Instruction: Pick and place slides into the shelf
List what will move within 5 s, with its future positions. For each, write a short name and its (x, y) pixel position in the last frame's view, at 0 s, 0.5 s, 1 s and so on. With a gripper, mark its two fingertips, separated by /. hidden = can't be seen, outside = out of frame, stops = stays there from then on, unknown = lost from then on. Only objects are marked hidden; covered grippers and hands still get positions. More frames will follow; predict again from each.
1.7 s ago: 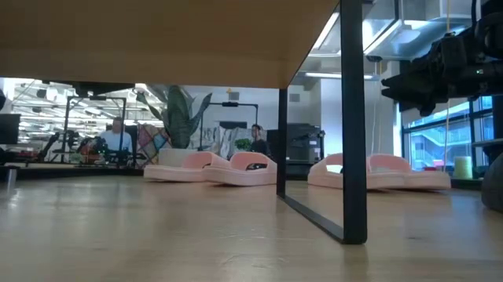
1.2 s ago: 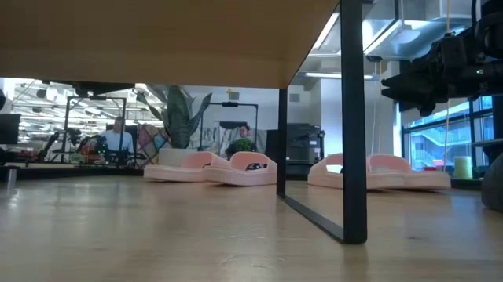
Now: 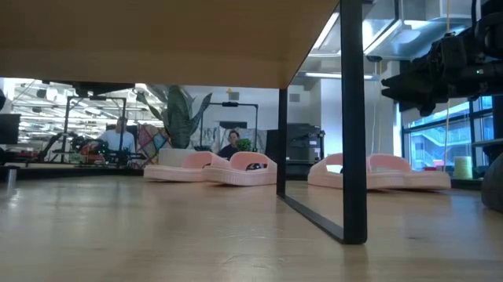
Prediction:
right gripper: (382, 92)/(382, 82) (382, 92)/(382, 81) (382, 92)/(382, 79) (382, 92)/(382, 78) (383, 89)/(382, 70) (386, 60)/(386, 41) (377, 53)/(377, 36) (370, 51)/(372, 38) (381, 61)/(385, 55) (402, 65)/(405, 59) (445, 74)/(445, 67)

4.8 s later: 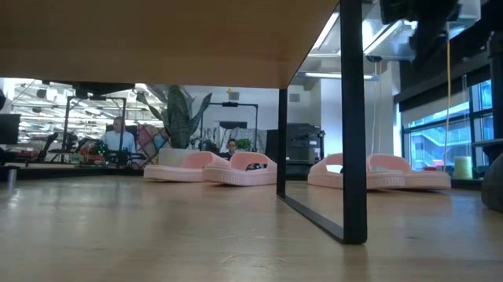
black slide: hidden hidden hidden hidden hidden hidden hidden hidden (456, 38) (387, 28) hidden

